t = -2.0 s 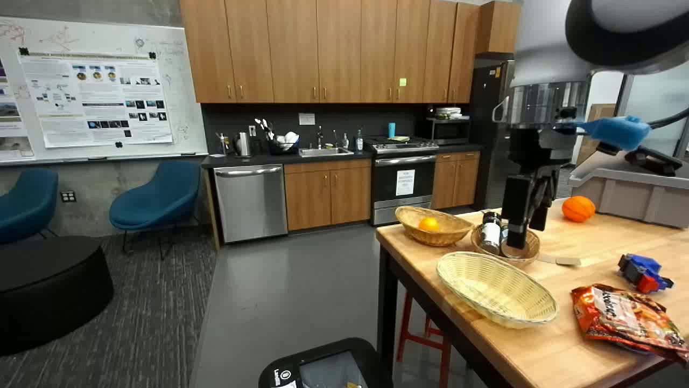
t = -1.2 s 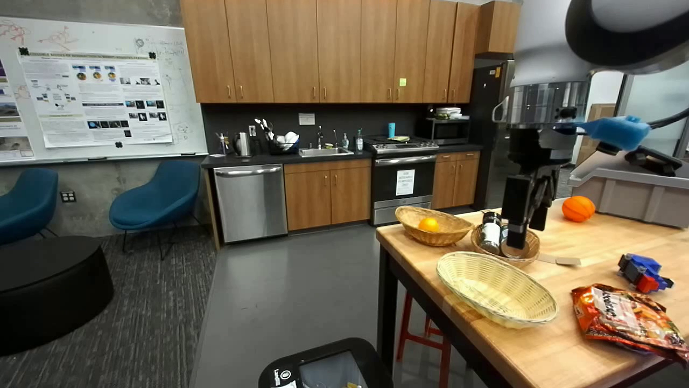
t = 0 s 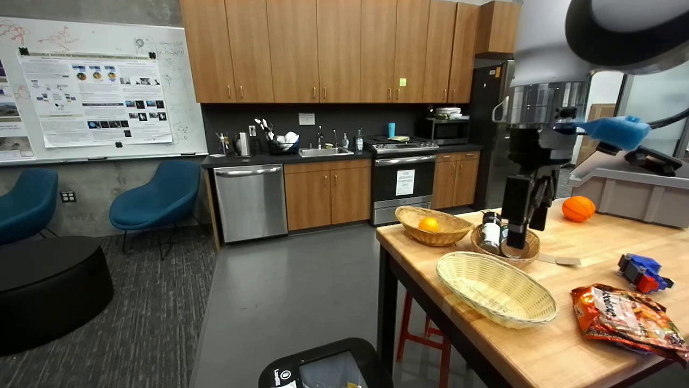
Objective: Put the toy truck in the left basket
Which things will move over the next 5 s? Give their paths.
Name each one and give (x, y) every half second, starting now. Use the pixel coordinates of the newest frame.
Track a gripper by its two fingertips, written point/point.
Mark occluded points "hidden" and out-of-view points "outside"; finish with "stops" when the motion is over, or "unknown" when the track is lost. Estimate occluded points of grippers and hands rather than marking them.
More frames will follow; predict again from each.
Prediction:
gripper: (535, 231)/(516, 247) (535, 231)/(516, 247) (535, 231)/(516, 247) (535, 231)/(516, 247) (539, 230)/(518, 245) (551, 228)/(530, 245) (591, 235)/(567, 255) (614, 246)/(586, 264) (606, 255)/(573, 266) (632, 251)/(592, 254) (684, 264)/(637, 265)

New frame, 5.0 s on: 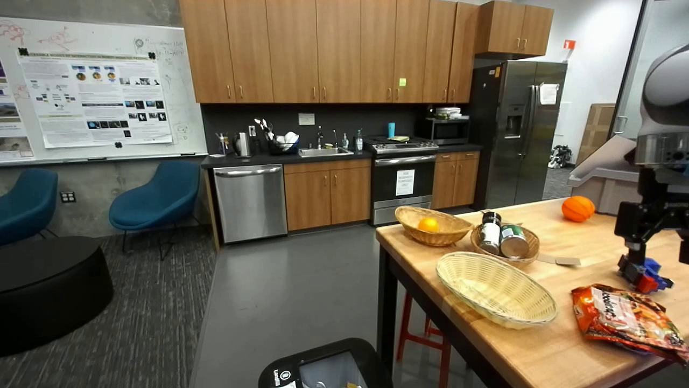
gripper: (684, 264)/(637, 265) (634, 262)/(593, 266) (616, 234)/(578, 244) (609, 239)/(566, 253) (606, 238)/(562, 252) (607, 239)/(562, 253) (659, 271)/(603, 281) outside/(650, 300) outside/(643, 282) (680, 256)/(627, 267) outside/(644, 295)

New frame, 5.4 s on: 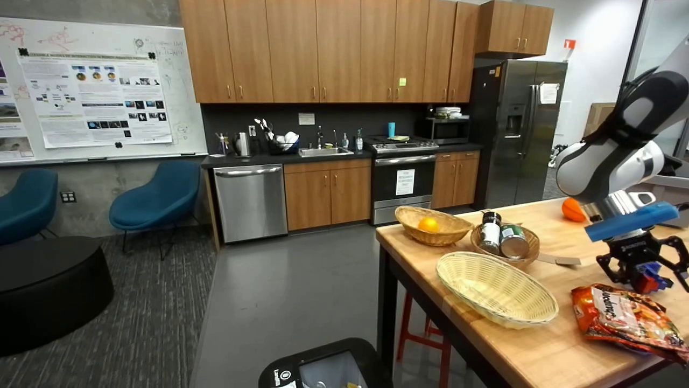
blue and red toy truck: (644, 275) (643, 272) (643, 269) (636, 269) (635, 269) (634, 269) (631, 267) stops
gripper: (688, 291)/(645, 300) (680, 294)/(666, 297) (677, 276)/(676, 276) (672, 261)/(658, 265) (672, 259)/(656, 265) (673, 259)/(656, 265) outside/(651, 267) outside/(644, 264) (669, 230)/(621, 242) (658, 257)/(608, 264) (670, 277)/(618, 283)

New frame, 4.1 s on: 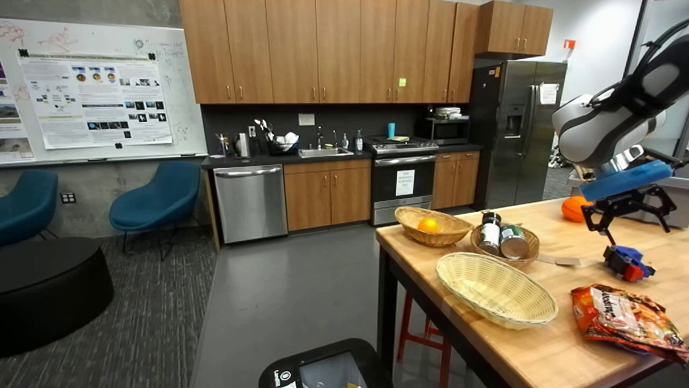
blue and red toy truck: (628, 264) (628, 264) (628, 264) (628, 264) (629, 264) (633, 265) (630, 263) (619, 258) (619, 252) (600, 233) (563, 205)
gripper: (665, 231)/(616, 243) (661, 269)/(610, 275) (671, 272)/(620, 278) (652, 253)/(604, 260) (649, 264)/(600, 265) (671, 266)/(620, 266) (632, 255)/(601, 253) (622, 251)/(600, 250) (626, 248)/(603, 248) (625, 227)/(602, 229) (574, 197)/(555, 201)

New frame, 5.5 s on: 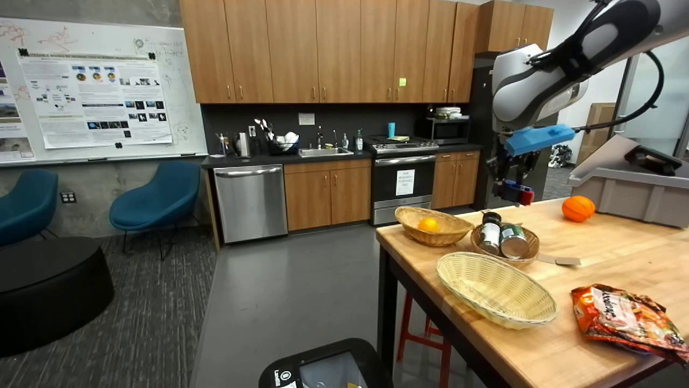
blue and red toy truck: (514, 193) (508, 194) (507, 193) (512, 195) (508, 194) (478, 196) (455, 203) (501, 233) (503, 250) (507, 261) (504, 296)
gripper: (518, 187)/(503, 191) (507, 187)/(496, 192) (502, 186)/(494, 192) (510, 188)/(501, 194) (510, 185)/(501, 191) (472, 184)/(465, 194) (450, 191)/(441, 204) (500, 221)/(490, 234) (501, 239)/(491, 250) (504, 250)/(494, 262) (509, 244)/(491, 265)

